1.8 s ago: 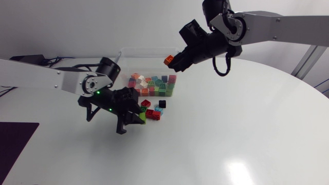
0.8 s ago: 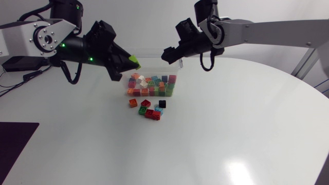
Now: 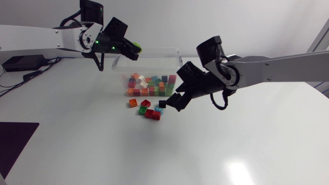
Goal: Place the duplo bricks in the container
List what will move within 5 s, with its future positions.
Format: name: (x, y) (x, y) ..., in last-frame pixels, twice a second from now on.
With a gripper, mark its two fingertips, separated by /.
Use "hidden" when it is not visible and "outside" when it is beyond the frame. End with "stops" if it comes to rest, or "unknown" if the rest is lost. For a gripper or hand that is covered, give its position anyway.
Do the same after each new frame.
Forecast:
lime green duplo brick: (137, 48) (133, 81) (133, 81) (133, 81) (133, 81) (133, 81) (133, 81) (133, 81) (133, 81) (133, 81) hidden
red duplo brick: (156, 115) (156, 115) (156, 115) (156, 115) (156, 115) (158, 110) (160, 83) (160, 64) (160, 70) (160, 82) (160, 82)
light blue duplo brick: (159, 110) (159, 110) (159, 110) (159, 110) (159, 109) (160, 105) (164, 78) (164, 62) (163, 69) (162, 79) (162, 79)
robot's left gripper: (136, 48)/(141, 52) (124, 47)/(138, 56) (100, 50)/(116, 64) (95, 73)/(110, 90) (105, 91)/(114, 110) (123, 106)/(128, 126) (136, 114)/(139, 133) (139, 111)/(143, 130) (139, 111)/(143, 129) (141, 110)/(146, 127) (141, 108)/(150, 121)
robot's right gripper: (164, 107)/(176, 94) (162, 122)/(172, 109) (157, 124)/(165, 110) (154, 122)/(162, 108) (156, 121)/(160, 114) (159, 123)/(162, 116) (161, 90)/(166, 84) (156, 57)/(163, 53) (159, 61)/(173, 54) (169, 95)/(183, 85) (170, 104)/(183, 92)

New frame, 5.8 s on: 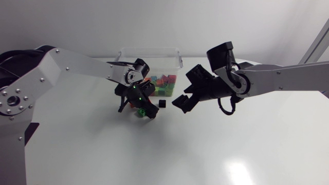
lime green duplo brick: hidden hidden hidden (133, 81) (133, 81) (133, 81) (133, 81) (132, 83) (130, 87) stops
dark green duplo brick: (142, 112) (142, 114) hidden hidden (123, 39) (127, 38) (133, 57) (137, 75) (139, 85) stops
red duplo brick: (151, 114) (151, 112) (151, 112) (151, 112) (151, 112) (151, 112) (151, 113) (153, 100) (155, 76) (155, 56) (155, 49)
robot's left gripper: (143, 111)/(155, 120) (144, 116)/(151, 122) (135, 122)/(139, 126) (127, 90)/(132, 94) (123, 52)/(128, 56) (126, 38)/(132, 42) (131, 41)/(137, 45) (123, 44)/(138, 52) (114, 68)/(126, 83) (124, 94)/(131, 107) (130, 97)/(136, 111)
robot's right gripper: (171, 107)/(184, 95) (172, 106)/(185, 94) (171, 107)/(184, 94) (161, 130)/(170, 113) (152, 126)/(159, 110) (148, 120)/(154, 106) (150, 120)/(153, 113) (152, 113)/(154, 107) (154, 87)/(158, 82) (155, 57)/(159, 53) (152, 51)/(157, 48)

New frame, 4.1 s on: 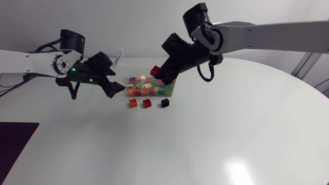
red duplo brick: (155, 71) (155, 53) (157, 57) (156, 81) (149, 84) stops
orange duplo brick: (133, 103) (133, 103) (133, 103) (133, 103) (132, 93) (132, 70) (132, 48) (133, 45) (136, 49) (137, 62) (139, 83)
black duplo brick: (165, 103) (165, 103) (165, 103) (165, 103) (165, 103) (165, 103) (165, 103) (165, 103) (166, 101) (170, 92) (175, 77)
robot's left gripper: (116, 76)/(126, 91) (125, 96)/(132, 109) (132, 98)/(138, 111) (136, 102)/(139, 108) (131, 88)/(133, 94) (128, 62)/(132, 68) (131, 42)/(136, 46) (134, 39)/(138, 43) (138, 44)/(142, 48) (128, 44)/(140, 53) (125, 73)/(135, 89)
robot's right gripper: (154, 80)/(158, 75) (154, 53)/(159, 49) (153, 52)/(158, 49) (158, 60)/(171, 53) (164, 82)/(178, 73) (162, 101)/(175, 92) (162, 109)/(174, 100) (161, 108)/(171, 101) (164, 108)/(168, 105) (166, 97)/(171, 93) (172, 83)/(177, 80)

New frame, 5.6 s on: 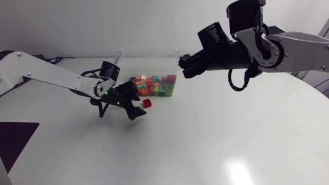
black duplo brick: (185, 61) (187, 53) (180, 48) (172, 56) (168, 71) (164, 83) stops
red duplo brick: (147, 103) (147, 103) (144, 103) (139, 89) (133, 65) (130, 50) (138, 72) (142, 82) stops
robot's left gripper: (140, 101)/(146, 116) (145, 98)/(151, 111) (147, 104)/(149, 109) (140, 95)/(142, 101) (131, 74)/(135, 80) (130, 45)/(135, 50) (132, 44)/(141, 50) (126, 44)/(141, 52) (101, 39)/(120, 48) (69, 50)/(93, 56) (49, 66)/(75, 71)
robot's right gripper: (180, 69)/(185, 65) (183, 63)/(189, 60) (175, 54)/(181, 51) (159, 52)/(165, 49) (151, 61)/(163, 55) (172, 57)/(190, 49) (191, 69)/(211, 59) (211, 67)/(233, 56) (229, 69)/(255, 58) (244, 74)/(274, 64) (247, 86)/(277, 76)

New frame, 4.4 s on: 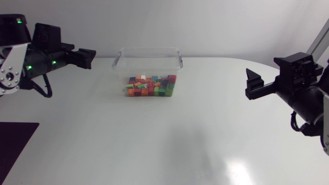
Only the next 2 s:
robot's left gripper: (76, 49)/(98, 55) (52, 65)/(78, 70) (43, 81)/(70, 85) (40, 95)/(68, 98) (40, 105)/(68, 108)
robot's right gripper: (242, 74)/(271, 63) (246, 84)/(275, 74) (255, 90)/(285, 82) (262, 96)/(296, 89) (260, 107)/(291, 103)

